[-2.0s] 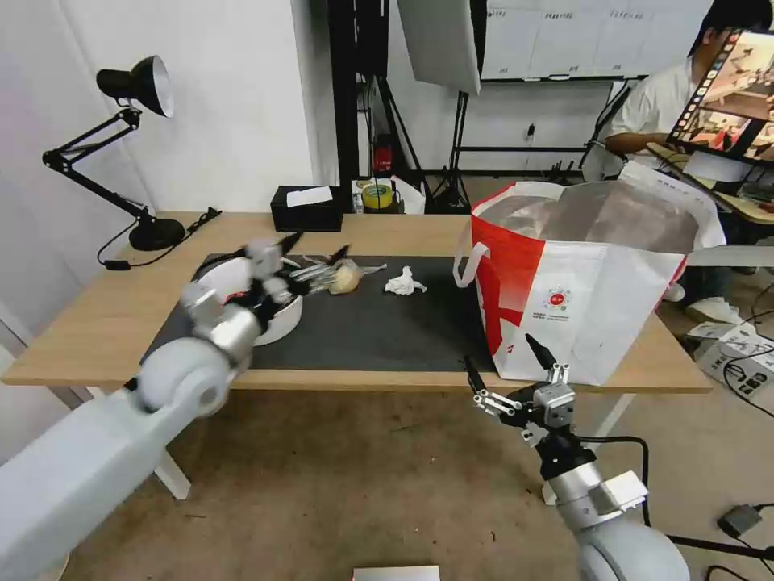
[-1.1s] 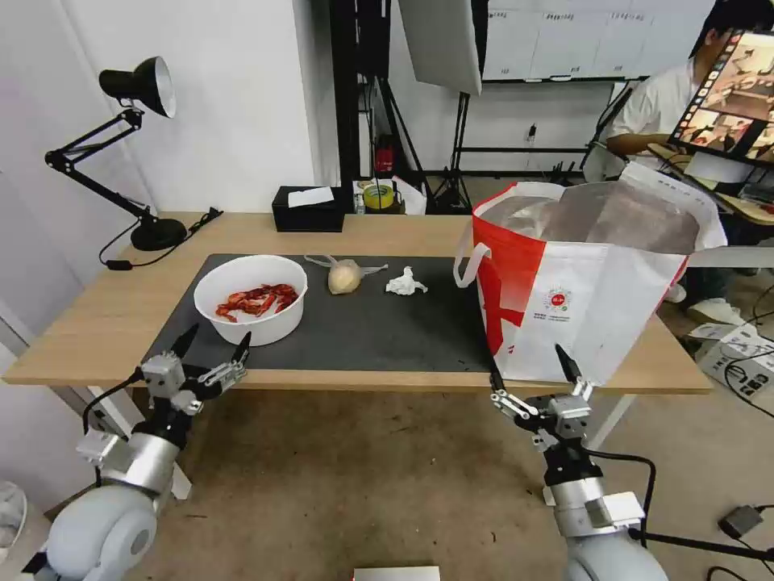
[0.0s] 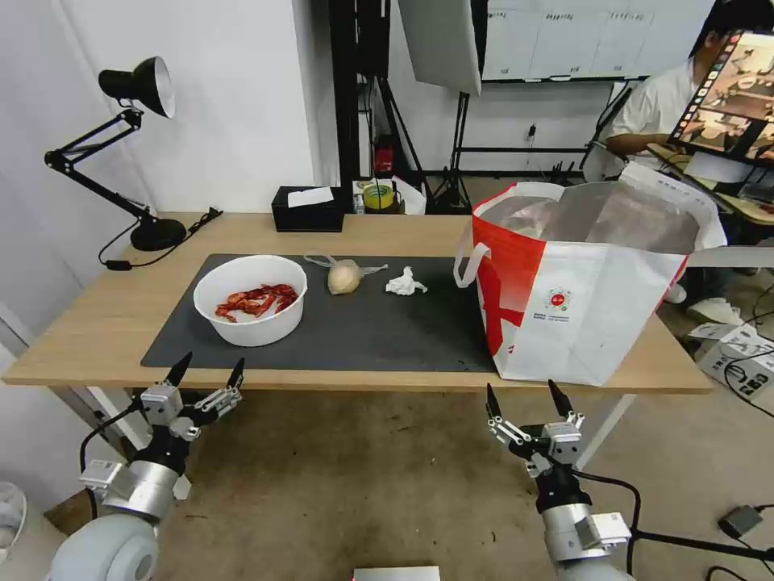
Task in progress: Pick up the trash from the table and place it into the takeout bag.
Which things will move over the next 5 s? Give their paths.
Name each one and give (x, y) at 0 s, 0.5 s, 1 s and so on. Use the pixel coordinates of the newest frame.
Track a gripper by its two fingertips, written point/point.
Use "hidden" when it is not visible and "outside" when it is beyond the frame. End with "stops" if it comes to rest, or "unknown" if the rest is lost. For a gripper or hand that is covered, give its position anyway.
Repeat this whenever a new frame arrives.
crumpled white tissue: (404, 283) (404, 283) (404, 283) (404, 283) (404, 283) (404, 283) hidden hidden hidden hidden (397, 263)
robot's left gripper: (189, 357)/(244, 361) (190, 362)/(244, 365) (187, 378)/(241, 380) (189, 381)/(243, 384) (178, 377)/(233, 380) (185, 381)/(239, 383) (186, 380)/(239, 382) (190, 377)/(243, 380) stops
robot's right gripper: (549, 384)/(490, 388) (549, 382)/(489, 386) (545, 380)/(486, 385) (478, 326)/(423, 346) (422, 288)/(372, 308) (428, 268)/(382, 277) (431, 269)/(388, 274) (426, 277)/(385, 282) (420, 280)/(384, 284) (408, 284)/(394, 285) (402, 269)/(401, 269)

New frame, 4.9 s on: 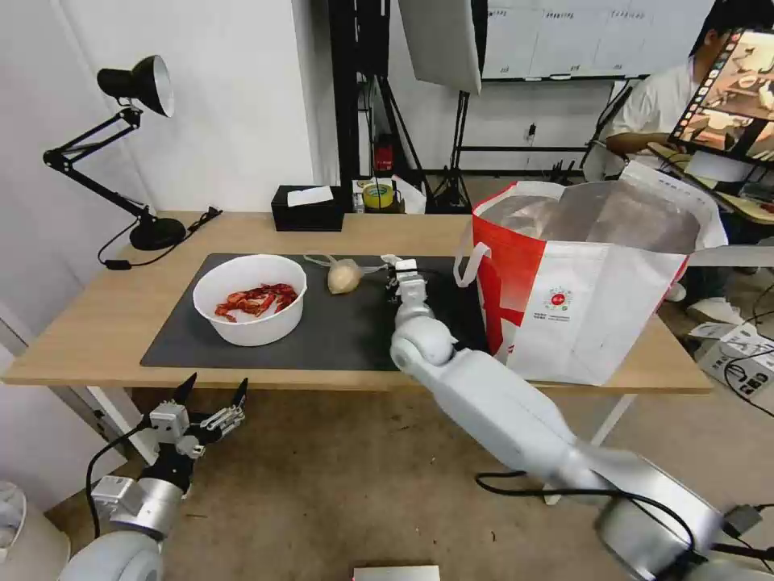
crumpled white tissue: (394, 265) (406, 254) (503, 205) (558, 179) (554, 184) hidden hidden hidden hidden hidden hidden
robot's left gripper: (194, 377)/(247, 381) (198, 378)/(251, 382) (208, 377)/(261, 381) (213, 376)/(265, 381) (213, 380)/(266, 385) (210, 377)/(263, 382) (208, 376)/(261, 380) (207, 373)/(260, 378) (202, 377)/(255, 381) (196, 386)/(250, 390) (197, 386)/(251, 391)
robot's right gripper: (403, 271)/(403, 271) (407, 258)/(407, 258) (512, 180)/(512, 180) (573, 186)/(569, 186) (578, 194)/(539, 192) (581, 187)/(514, 185) (493, 220)/(435, 236) (506, 308)/(453, 329) (524, 371)/(470, 388) (519, 392)/(466, 408) (514, 394)/(461, 410)

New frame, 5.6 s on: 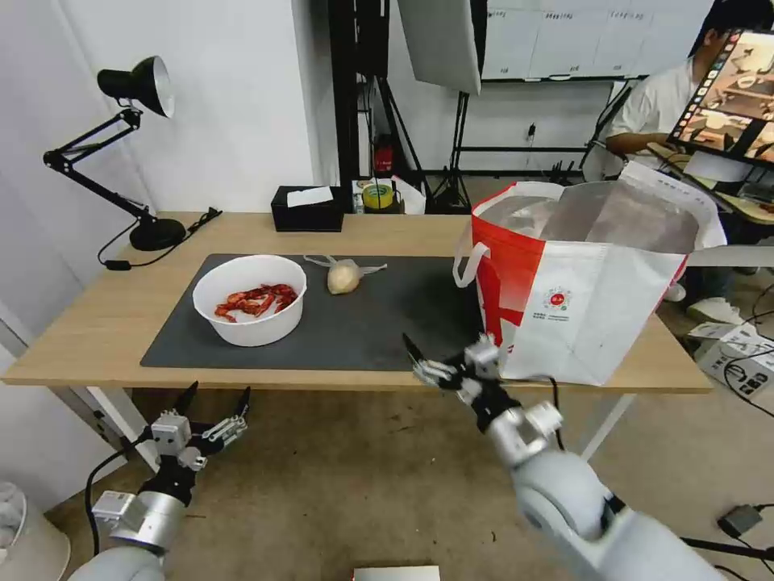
bun in clear plastic bag: (343, 275) (343, 275) (343, 275) (343, 275) (344, 274) (344, 268) (354, 252) (400, 217) (511, 170) (581, 160) (578, 169)
robot's left gripper: (196, 386)/(250, 390) (190, 390)/(244, 392) (189, 391)/(243, 394) (188, 390)/(242, 394) (181, 390)/(235, 392) (183, 390)/(237, 393) (190, 390)/(243, 393) (199, 390)/(252, 394) (204, 394)/(257, 398) (211, 394)/(263, 399) (213, 391)/(265, 397)
robot's right gripper: (457, 317)/(406, 338) (411, 257)/(364, 271) (387, 237)/(345, 246) (367, 249)/(328, 261) (365, 260)/(328, 275) (365, 269)/(333, 283) (359, 253)/(353, 256) (382, 237)/(379, 239) (523, 169)/(519, 170) (578, 182)/(573, 183) (608, 168)/(564, 172)

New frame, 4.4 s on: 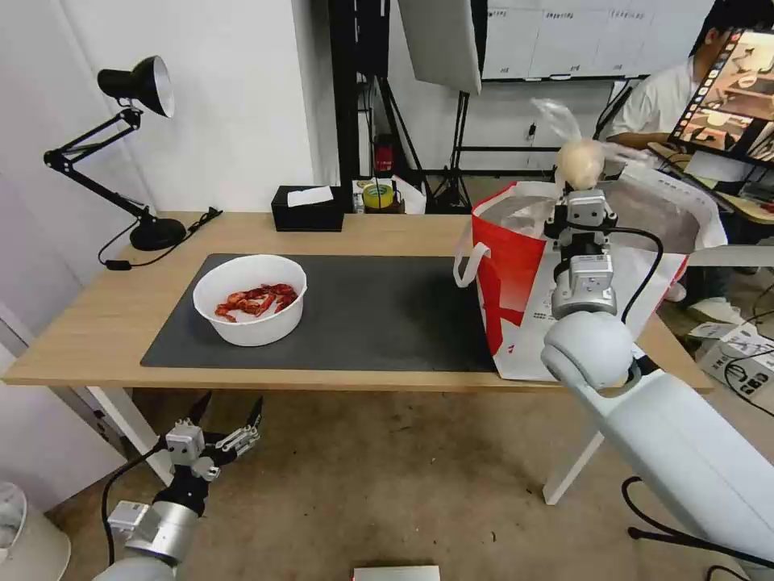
robot's left gripper: (210, 395)/(263, 400) (212, 392)/(265, 398) (214, 389)/(266, 395) (212, 385)/(265, 391) (208, 384)/(261, 389) (205, 385)/(258, 390) (205, 387)/(257, 392) (206, 389)/(258, 394) (199, 366)/(251, 371) (178, 277)/(231, 276) (161, 289)/(211, 284)
robot's right gripper: (579, 176)/(575, 177) (604, 171)/(567, 174) (614, 170)/(544, 177) (601, 169)/(530, 173) (506, 236)/(449, 255) (504, 315)/(450, 336) (524, 382)/(470, 398) stops

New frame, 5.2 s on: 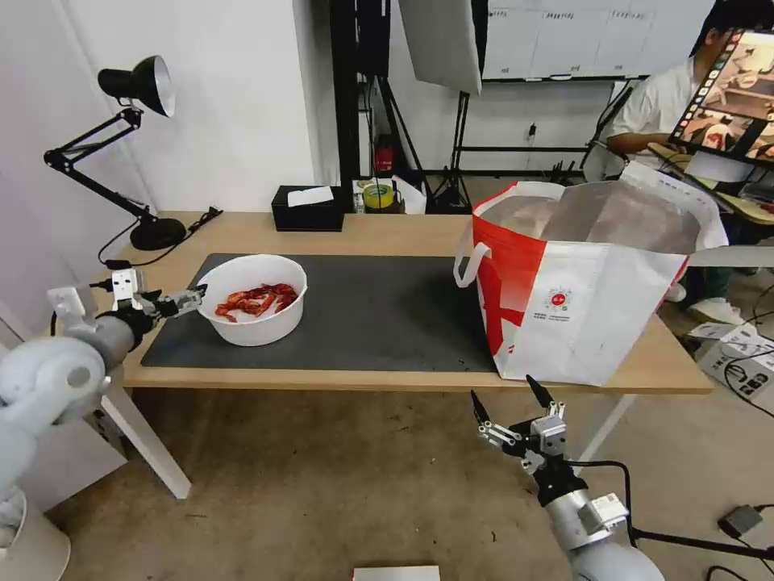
white bowl with crayfish shells: (250, 299) (250, 299) (250, 299) (254, 297) (258, 294) (262, 292) (315, 237) (397, 185) (462, 164) (500, 171) (537, 178)
robot's left gripper: (158, 292)/(206, 285) (168, 312)/(214, 300) (181, 318)/(226, 303) (187, 318)/(223, 306) (206, 308)/(217, 304) (219, 289)/(219, 289) (266, 217)/(266, 217) (345, 188)/(345, 188) (411, 148)/(411, 148) (460, 148)/(460, 148) (478, 166)/(478, 166)

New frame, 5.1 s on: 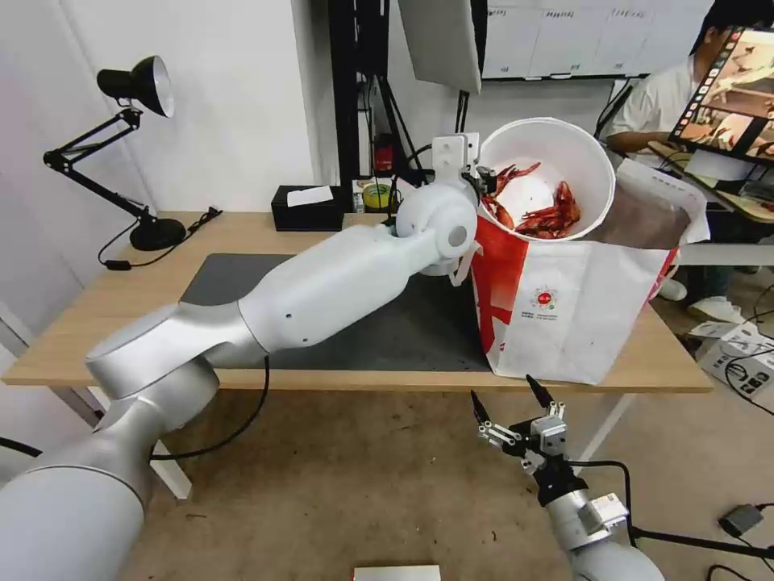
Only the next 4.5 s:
white bowl with crayfish shells: (544, 179) (558, 194) (541, 235) hidden hidden hidden hidden hidden hidden hidden
robot's left gripper: (481, 168)/(481, 168) (496, 176)/(496, 176) (492, 182)/(515, 183) (454, 183)/(504, 184) (382, 216)/(430, 224) (317, 243)/(362, 256) (246, 281)/(294, 292) (180, 335)/(234, 341) (169, 368)/(223, 370) (167, 389)/(220, 388)

